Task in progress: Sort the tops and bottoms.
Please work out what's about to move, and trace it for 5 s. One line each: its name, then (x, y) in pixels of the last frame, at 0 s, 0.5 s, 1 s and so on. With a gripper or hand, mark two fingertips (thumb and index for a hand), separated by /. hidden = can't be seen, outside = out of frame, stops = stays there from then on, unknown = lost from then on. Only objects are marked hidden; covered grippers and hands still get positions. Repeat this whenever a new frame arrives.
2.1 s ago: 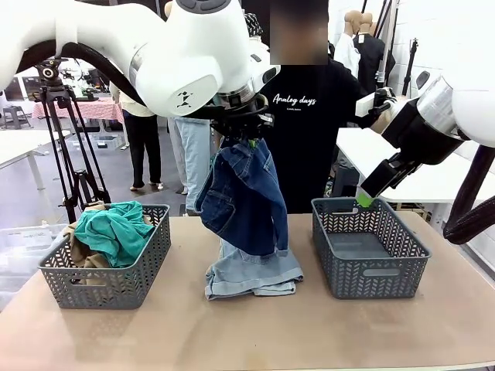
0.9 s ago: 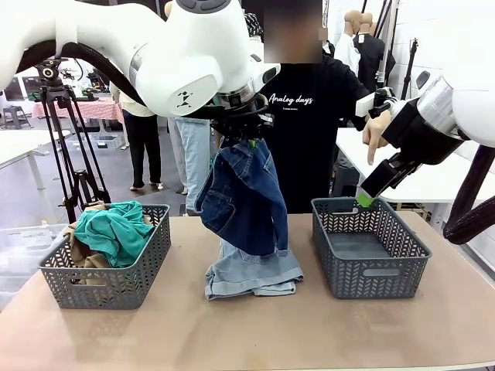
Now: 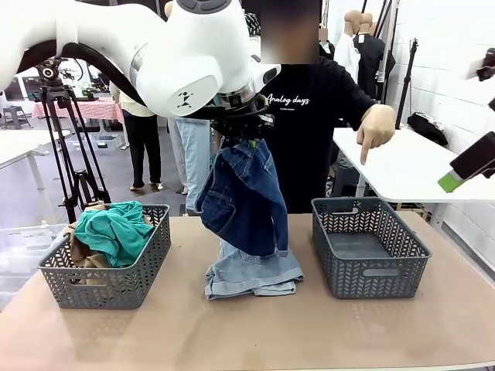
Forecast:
dark blue denim shorts: (244, 198) (278, 173) (311, 159) (344, 145) (360, 145) (350, 166) (353, 198) (354, 205) (373, 209) (396, 200) (372, 216)
robot's left gripper: (253, 144)/(247, 144) (291, 114)/(284, 115) (337, 94)/(331, 95) (365, 77)/(358, 78) (385, 67)/(378, 69) (365, 100)/(358, 102) (362, 158)/(356, 160) (361, 157)/(355, 159) (391, 159)/(385, 161) (414, 142)/(408, 145) (379, 166)/(374, 168)

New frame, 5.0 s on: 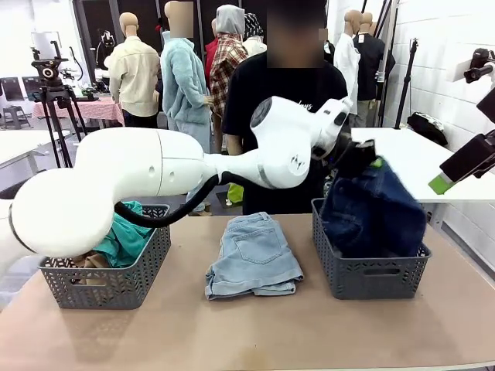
dark blue denim shorts: (372, 216) (360, 231) (359, 240) (359, 245) (359, 247) (360, 247) (359, 244) stops
robot's left gripper: (379, 166)/(374, 168) (355, 198)/(350, 199) (360, 227)/(355, 228) (356, 237)/(350, 237) (370, 240)/(364, 239) (373, 236)/(365, 235) (387, 230)/(363, 228) (383, 223)/(345, 221) (383, 216)/(345, 213) stops

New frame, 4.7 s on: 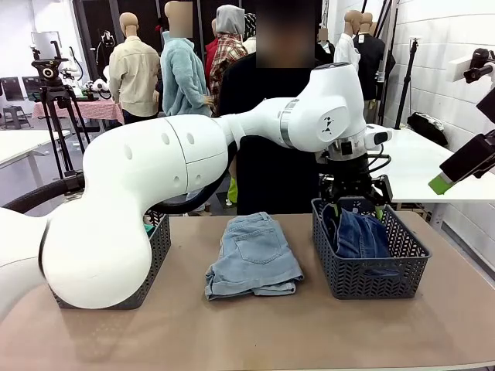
robot's left gripper: (381, 219)/(344, 215) (381, 219)/(343, 215) (380, 219)/(343, 215) (355, 175)/(316, 169) (282, 180)/(243, 171) (253, 204)/(204, 192) (248, 203)/(201, 192) (179, 207)/(129, 190) (124, 224)/(66, 211) (119, 200)/(69, 196) (158, 199)/(114, 190)

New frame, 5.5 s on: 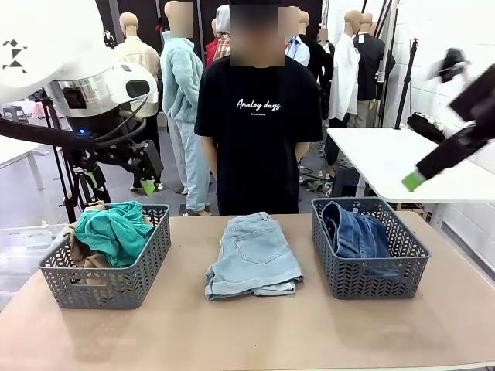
robot's right gripper: (437, 171)/(408, 186) (331, 182)/(314, 193) (303, 198)/(289, 207) (300, 191)/(287, 201) (294, 203)/(283, 214) (285, 211)/(276, 222) (283, 211)/(274, 222) (281, 215)/(271, 225) (281, 217)/(271, 226) (275, 228)/(266, 236) (264, 234)/(257, 241)

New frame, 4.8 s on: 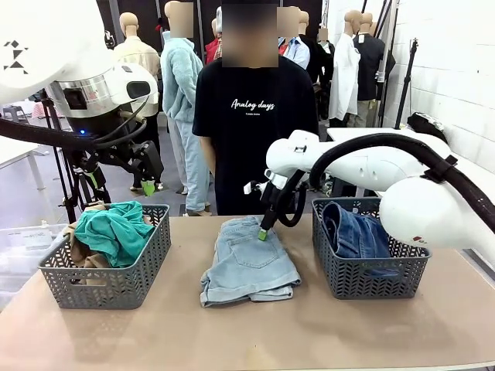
light blue denim shorts: (249, 264) (246, 267) (246, 266) (245, 258) (244, 239) (243, 219) (251, 165) (256, 165) (263, 169) stops
robot's right gripper: (267, 233)/(259, 240) (265, 236)/(260, 242) (262, 237)/(259, 239) (256, 222)/(254, 223) (252, 174)/(249, 177) (253, 180)/(251, 182) (260, 131)/(257, 134) (266, 127)/(263, 131) (272, 121)/(269, 125) stops

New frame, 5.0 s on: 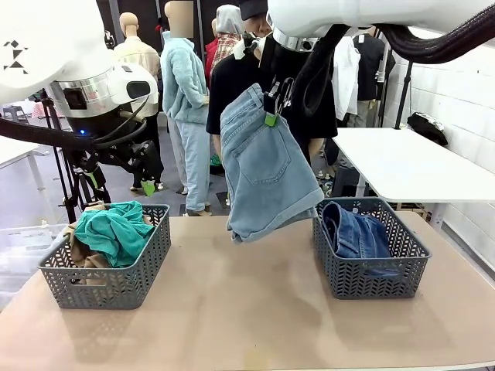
light blue denim shorts: (267, 168) (267, 169) (267, 169) (267, 169) (267, 169) (267, 169) (273, 163) (303, 133) (341, 113) (386, 131) (399, 147)
hand on the right: outside outside (358, 188)/(364, 196) (366, 162)/(372, 174) (372, 143)/(378, 160) (372, 149)/(379, 167) (374, 147)/(381, 164) (375, 146)/(382, 163) outside outside (317, 197)/(323, 207)
robot's right gripper: (273, 121)/(269, 124) (273, 121)/(269, 124) (273, 121)/(269, 124) (273, 121)/(269, 124) (273, 121)/(269, 124) (273, 121)/(269, 124) (273, 120)/(270, 124) (300, 76)/(296, 80) (360, 49)/(354, 54) (409, 69)/(401, 74) (419, 94)/(410, 99)

